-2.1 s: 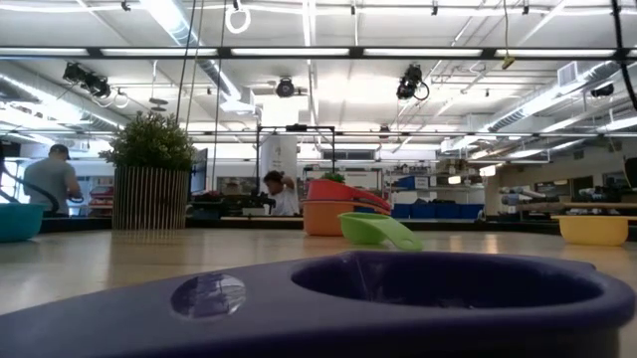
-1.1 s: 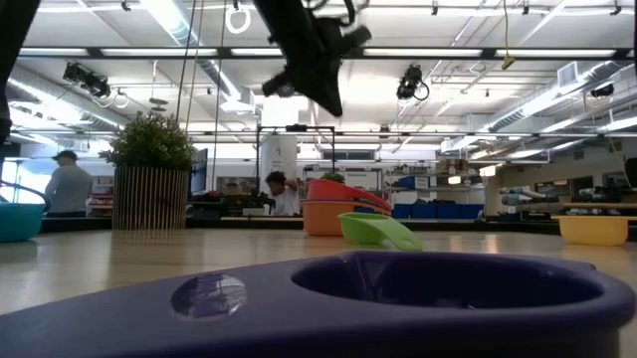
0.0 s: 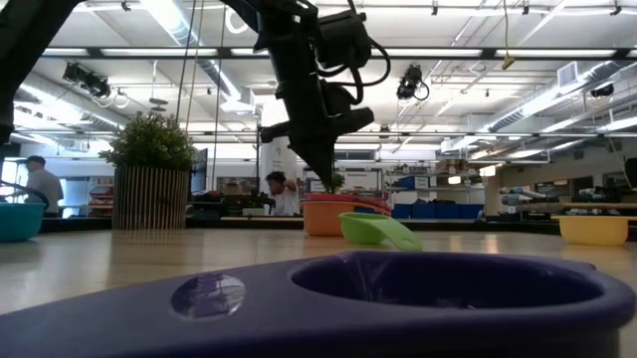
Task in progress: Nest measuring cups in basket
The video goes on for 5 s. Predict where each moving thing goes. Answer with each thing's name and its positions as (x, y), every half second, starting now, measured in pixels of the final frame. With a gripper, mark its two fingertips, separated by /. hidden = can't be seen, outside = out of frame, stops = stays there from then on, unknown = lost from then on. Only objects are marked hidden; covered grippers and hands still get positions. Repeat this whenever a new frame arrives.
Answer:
robot's left gripper: (329, 180)/(329, 180) (330, 103)/(330, 103) (234, 41)/(235, 41) (126, 18)/(127, 17) (54, 22)/(57, 19) outside outside/(14, 151) outside outside outside outside

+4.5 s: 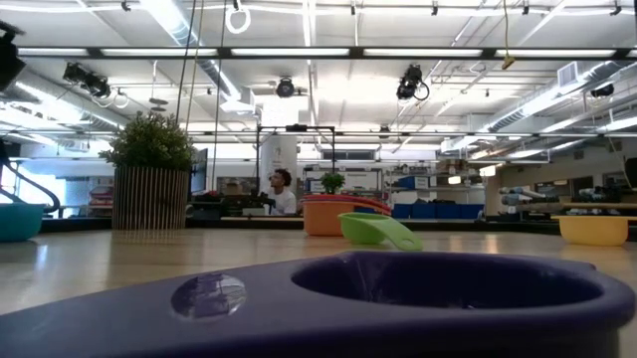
teal measuring cup: (16, 222) (16, 222) (16, 222) (24, 221) (25, 221) (25, 221) (25, 221) (25, 221) (25, 221) (26, 218) (28, 212)
robot's left gripper: outside outside outside (22, 220)/(22, 220) outside outside outside outside (5, 205)/(12, 217) (24, 216)/(26, 222) (30, 216)/(30, 218)

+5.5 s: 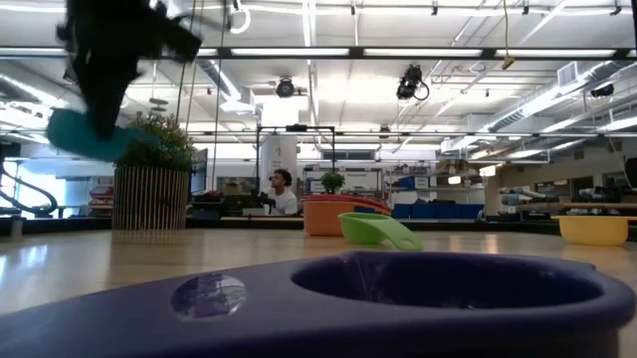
teal measuring cup: (99, 138) (227, 73) (297, 110) (338, 147) (336, 180) (336, 191) (336, 205) stops
robot's left gripper: (104, 138)/(104, 139) (231, 70)/(231, 69) (328, 97)/(328, 97) (344, 151)/(345, 151) (342, 180)/(342, 180) (342, 185)/(347, 185) (341, 167)/(347, 166) (327, 74)/(328, 74) outside outside outside
robot's right gripper: outside outside outside outside outside outside outside outside outside outside (516, 4)/(514, 9)

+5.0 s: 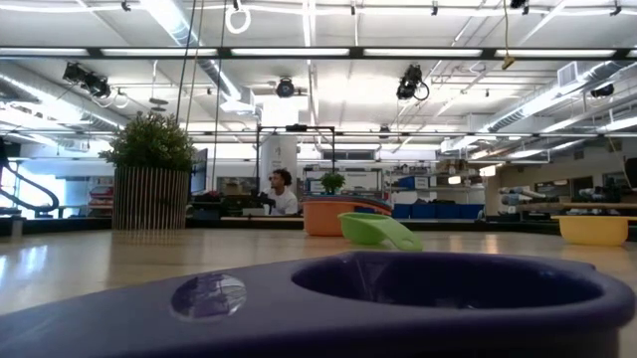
yellow measuring cup: (596, 230) (596, 230) (596, 230) (596, 230) (598, 230) (585, 214) (542, 176) (452, 136) (370, 135) (340, 170) (336, 190)
robot's right gripper: (516, 4)/(514, 9) (558, 93)/(558, 98) (568, 156)/(575, 163) (580, 204)/(588, 206) (572, 230)/(582, 232) (570, 237)/(572, 237) (524, 189)/(525, 190) (433, 126)/(434, 127) (353, 130)/(354, 130) (325, 170)/(325, 170) (329, 185)/(329, 185)

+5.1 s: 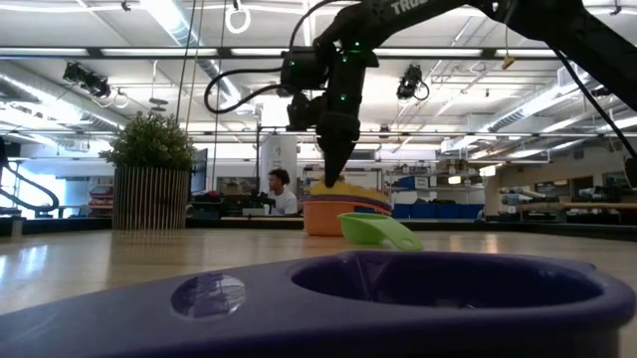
robot's left gripper: outside outside outside outside outside outside (326, 81)/(345, 77) (342, 129)/(345, 129) (378, 163)/(374, 166) (359, 197)/(355, 202) (361, 207)/(357, 212)
robot's right gripper: (328, 185)/(328, 185) (322, 171)/(321, 172) (320, 76)/(318, 81) outside outside outside outside outside outside stops

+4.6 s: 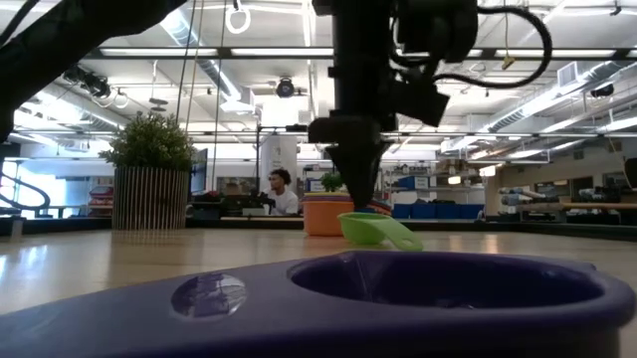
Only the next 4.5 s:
green measuring cup: (376, 230) (376, 230) (376, 230) (376, 230) (376, 230) (368, 203) (360, 177) (351, 150) (336, 136) (330, 163)
robot's left gripper: (363, 203)/(358, 208) (359, 208)/(354, 212) (363, 210)/(358, 214) (365, 212)/(360, 215) (361, 212)/(356, 215) (362, 232)/(357, 236) (361, 241)/(361, 242) (344, 157)/(346, 157) (329, 134)/(330, 134) (331, 168)/(332, 168)

